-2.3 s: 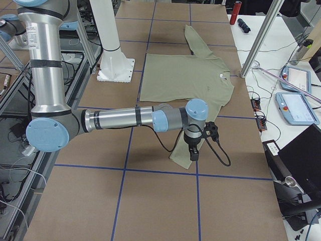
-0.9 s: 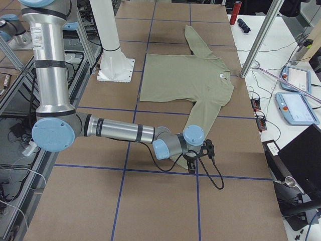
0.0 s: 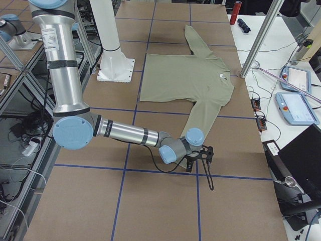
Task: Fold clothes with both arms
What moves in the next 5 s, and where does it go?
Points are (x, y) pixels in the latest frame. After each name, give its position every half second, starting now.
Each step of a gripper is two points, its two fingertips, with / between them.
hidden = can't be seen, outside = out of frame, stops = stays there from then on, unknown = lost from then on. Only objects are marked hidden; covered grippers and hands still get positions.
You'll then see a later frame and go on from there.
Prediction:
olive green long-sleeved shirt: (190, 84) (190, 84) (190, 84) (190, 84) (189, 83) (189, 81) (189, 79) (188, 77) stops
robot's right gripper: (191, 156)/(189, 169) (189, 159)/(187, 170) (187, 162)/(185, 171) (186, 165)/(185, 168) (189, 157)/(189, 158) (195, 121)/(195, 122) (201, 75)/(200, 76) (197, 47)/(197, 47) (195, 42)/(195, 42) (196, 41)/(196, 42) (197, 37)/(195, 42)

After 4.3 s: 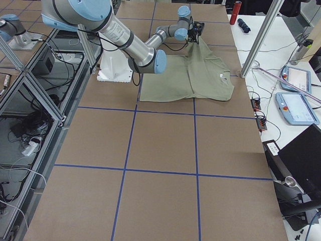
robot's left gripper: outside outside outside/(186, 1) (185, 11)/(184, 15) (185, 20)/(184, 24) (189, 24)/(189, 27) (188, 26)/(188, 29) (188, 27)/(187, 29) (188, 28)/(188, 28) (190, 28)/(190, 28) (197, 32)/(197, 32)
robot's right gripper: (195, 41)/(195, 42) (197, 39)/(195, 43) (200, 31)/(195, 41) (203, 41)/(198, 51) (202, 49)/(197, 60) (201, 53)/(195, 64) (201, 54)/(195, 65) (201, 54)/(195, 65) (201, 54)/(195, 65) (202, 55)/(196, 66) (207, 65)/(200, 77)

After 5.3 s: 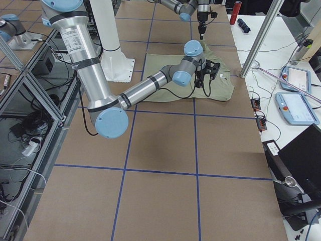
robot's left gripper: (201, 40)/(201, 40) (206, 59)/(206, 59) (201, 78)/(201, 78) (204, 81)/(205, 81) (203, 80)/(206, 80) (192, 71)/(195, 71) (182, 57)/(183, 58) (179, 54)/(180, 55) stops
robot's right gripper: (208, 74)/(202, 87) (207, 89)/(201, 102) (206, 93)/(201, 107) (204, 95)/(199, 109) (203, 95)/(197, 108) (192, 89)/(186, 101) (166, 84)/(160, 94) (155, 88)/(148, 97) (149, 93)/(141, 101) (146, 97)/(139, 104) (145, 98)/(139, 104)

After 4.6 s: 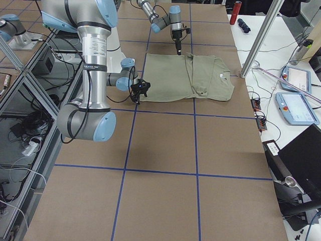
robot's left gripper: (178, 55)/(180, 56) (178, 55)/(179, 56) (178, 55)/(179, 56) (173, 56)/(176, 57) (153, 53)/(155, 55) (146, 52)/(148, 55) (146, 53)/(147, 56) (147, 55)/(148, 58) (148, 56)/(148, 56) (142, 49)/(142, 49) (140, 41)/(140, 41)
robot's right gripper: (146, 97)/(139, 104) (145, 98)/(139, 104) (142, 100)/(141, 100) (141, 96)/(141, 97) (140, 96)/(140, 96) (140, 96)/(140, 96) (140, 96)/(140, 96) (140, 96)/(140, 96) (140, 96)/(140, 96) (134, 90)/(134, 90) (135, 78)/(135, 78)

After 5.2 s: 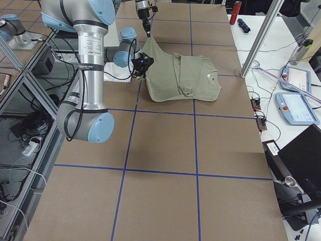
olive green long-sleeved shirt: (180, 75) (185, 76) (191, 77) (196, 77) stops
robot's left gripper: (149, 38)/(149, 39) (177, 40)/(177, 40) (198, 45)/(198, 45) (204, 49)/(204, 49) (204, 50)/(204, 50) (205, 50)/(205, 50) (205, 48)/(206, 50) (206, 47)/(207, 49) stops
robot's right gripper: (144, 78)/(144, 78) (175, 79)/(174, 79) (200, 82)/(200, 83) (214, 92)/(213, 92) (216, 98)/(216, 98) (218, 97)/(218, 97) (219, 94)/(218, 96) (208, 87)/(203, 95) (189, 93)/(182, 100) (184, 96)/(177, 103) (181, 99)/(176, 105)

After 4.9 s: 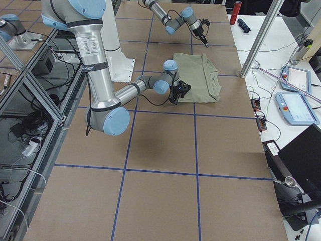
olive green long-sleeved shirt: (196, 78) (192, 80) (189, 81) (178, 85) (166, 87) (157, 88) stops
robot's left gripper: (207, 46)/(208, 48) (207, 46)/(208, 47) (204, 45)/(205, 46) (193, 45)/(194, 45) (188, 47)/(189, 46) (180, 51)/(182, 51) (173, 55)/(175, 56) (167, 59)/(169, 61) (165, 61)/(167, 63) (166, 62)/(168, 64) (168, 62)/(168, 62)
robot's right gripper: (182, 98)/(176, 105) (179, 101)/(178, 102) (167, 96)/(166, 97) (139, 87)/(139, 87) (118, 80)/(117, 80) (119, 80)/(113, 85) (148, 77)/(138, 85) (159, 78)/(150, 86) stops

